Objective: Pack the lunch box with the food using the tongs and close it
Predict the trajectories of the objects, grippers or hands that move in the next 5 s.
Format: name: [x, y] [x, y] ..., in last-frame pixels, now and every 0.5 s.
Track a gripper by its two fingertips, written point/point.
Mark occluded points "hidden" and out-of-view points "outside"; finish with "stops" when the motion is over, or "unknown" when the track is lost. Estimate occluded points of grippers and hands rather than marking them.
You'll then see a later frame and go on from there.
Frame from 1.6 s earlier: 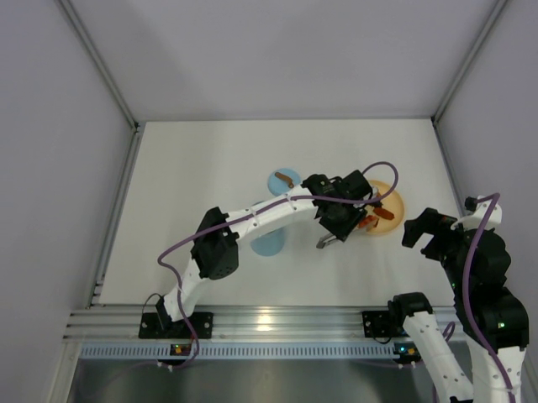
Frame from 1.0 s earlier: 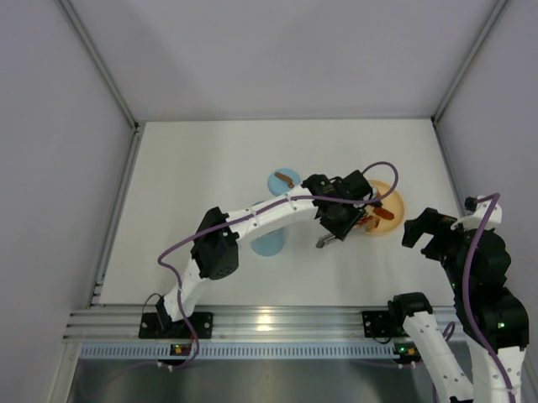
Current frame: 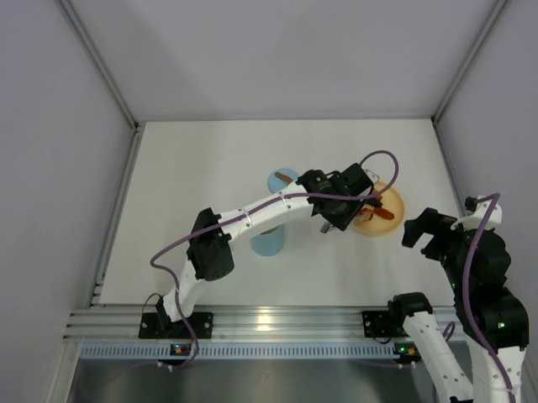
metal tongs: [347, 219] [345, 211] [327, 204] [278, 207] [237, 226] [228, 240] [229, 238] [253, 217] [325, 198] [341, 201] [343, 202]
red toy shrimp: [363, 212] [363, 201] [351, 189] [310, 184] [270, 199] [261, 216] [262, 225] stops
robot's left gripper: [336, 220]/[344, 226] [335, 215]/[343, 221] [324, 199]/[332, 205] [265, 208]/[274, 214] [221, 230]/[231, 234] [219, 242]/[229, 246] [218, 241]/[232, 247] [236, 218]/[251, 225] [316, 197]/[329, 205] [327, 200]/[338, 207] [333, 201]/[342, 210]
robot's right gripper: [408, 221]/[445, 231] [408, 221]/[444, 231] [408, 221]/[444, 231] [401, 221]/[436, 231] [396, 216]/[431, 226] [395, 215]/[429, 225] [395, 215]/[429, 224] [395, 215]/[429, 224] [400, 215]/[434, 225] [401, 221]/[436, 230] [401, 221]/[436, 230]

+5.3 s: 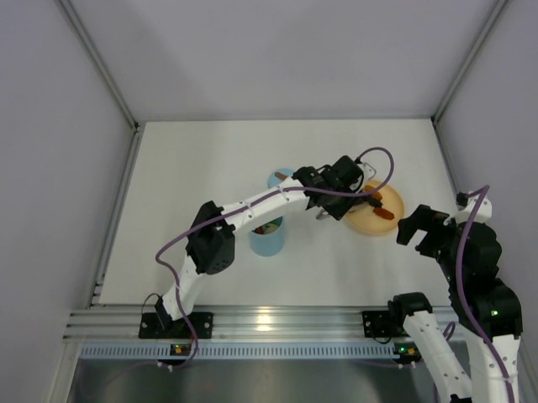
metal tongs: [342, 204] [340, 211] [340, 211] [340, 205] [295, 199] [242, 226] [232, 239] [234, 235] [273, 206] [324, 206] [336, 208]
brown meat cube: [358, 202] [361, 201] [361, 200] [365, 192] [322, 175] [269, 198] [257, 214] [263, 228] hidden [264, 230] [264, 230]
robot's left gripper: [332, 205]/[342, 214] [331, 213]/[337, 220] [331, 214]/[337, 220] [332, 206]/[338, 212] [289, 201]/[297, 206] [233, 229]/[241, 234] [223, 243]/[233, 247] [223, 239]/[236, 246] [261, 208]/[274, 215] [315, 207]/[326, 214] [325, 211]/[336, 217]
robot's right gripper: [401, 221]/[437, 230] [402, 221]/[437, 230] [402, 221]/[437, 230] [402, 221]/[437, 231] [401, 221]/[437, 230] [394, 219]/[429, 227] [389, 220]/[423, 228] [389, 219]/[423, 227] [389, 219]/[423, 227] [390, 220]/[424, 227] [393, 221]/[427, 229]

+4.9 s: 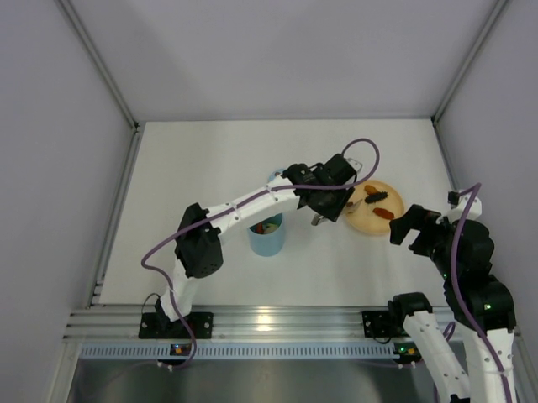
metal tongs: [335, 208] [337, 207] [338, 210] [342, 214] [342, 216] [342, 216] [339, 206] [299, 199] [255, 217] [235, 232] [241, 233]
brown meat cube: [350, 207] [350, 207] [350, 207] [353, 210] [354, 210] [355, 209] [355, 194] [322, 178] [280, 192] [260, 212] [263, 230]
robot's left gripper: [325, 211]/[336, 217] [326, 208]/[337, 214] [326, 213]/[337, 220] [330, 217]/[340, 224] [330, 222]/[339, 228] [331, 220]/[339, 225] [332, 204]/[340, 210] [290, 197]/[300, 203] [232, 222]/[243, 228] [225, 237]/[235, 242] [222, 238]/[237, 245]

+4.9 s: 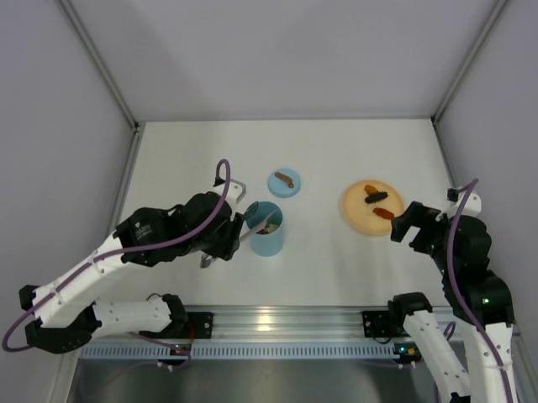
metal tongs: [235, 235] [285, 219] [335, 203] [356, 200] [360, 203] [358, 208] [357, 208] [356, 209] [355, 210] [354, 211] [354, 202]
robot's left gripper: [222, 238]/[237, 245] [244, 213]/[260, 221] [324, 198]/[338, 207] [348, 196]/[360, 205] [349, 201]/[361, 211] [347, 207]/[358, 216] [343, 213]/[353, 221] [344, 208]/[354, 217] [343, 210]/[352, 218] [344, 212]/[350, 217] [342, 207]/[349, 213]
robot's right gripper: [394, 219]/[429, 228] [394, 219]/[428, 228] [396, 218]/[430, 227] [399, 221]/[435, 230] [401, 223]/[436, 231] stops

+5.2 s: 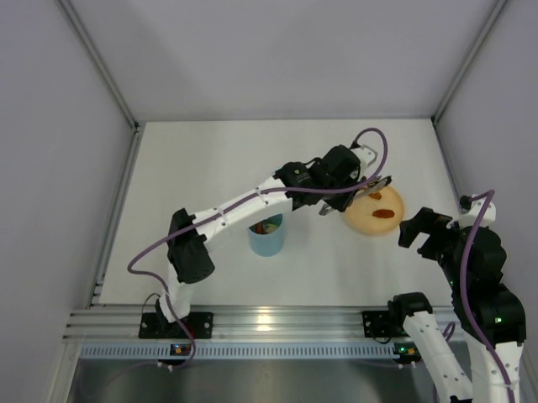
metal tongs: [354, 196] [306, 196] [249, 219] [232, 235] [240, 230] [277, 211] [311, 212] [346, 214] [361, 215] stops
black spiky sea cucumber: [381, 182] [336, 175] [285, 192] [267, 214] [266, 228] [266, 228] [266, 228] [266, 228] [266, 228] hidden [266, 228]
robot's left gripper: [342, 198]/[349, 203] [291, 201]/[300, 206] [235, 226]/[243, 231] [221, 240]/[230, 244] [219, 235]/[232, 242] [278, 208]/[291, 215] [333, 208]/[343, 216] [349, 215]/[358, 223] [352, 213]/[360, 222] [350, 217]/[356, 223] [349, 214]/[355, 220]

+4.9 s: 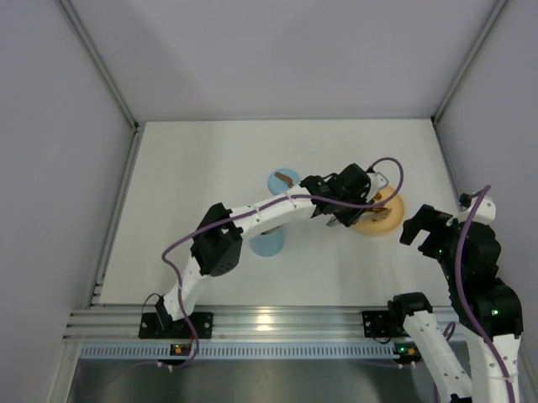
metal tongs: [359, 217] [356, 200] [303, 196] [274, 209] [253, 222] [251, 228] [313, 210] [354, 199] [357, 201] [358, 203] [360, 205]
red-brown sausage: [379, 211] [378, 188] [329, 176] [301, 192] [279, 213] [263, 228] [263, 228] [263, 228] [263, 228] hidden hidden
robot's left gripper: [349, 215]/[355, 222] [344, 199]/[351, 205] [292, 197]/[301, 203] [232, 225]/[241, 230] [224, 243]/[235, 248] [228, 229]/[244, 236] [307, 202]/[322, 209] [346, 200]/[359, 206] [345, 200]/[358, 206] [348, 201]/[362, 207] [345, 204]/[359, 211]
robot's right gripper: [407, 222]/[443, 233] [407, 222]/[443, 233] [405, 221]/[441, 232] [401, 220]/[437, 230] [398, 219]/[433, 229] [398, 219]/[432, 229] [397, 220]/[432, 229] [402, 219]/[438, 229] stops

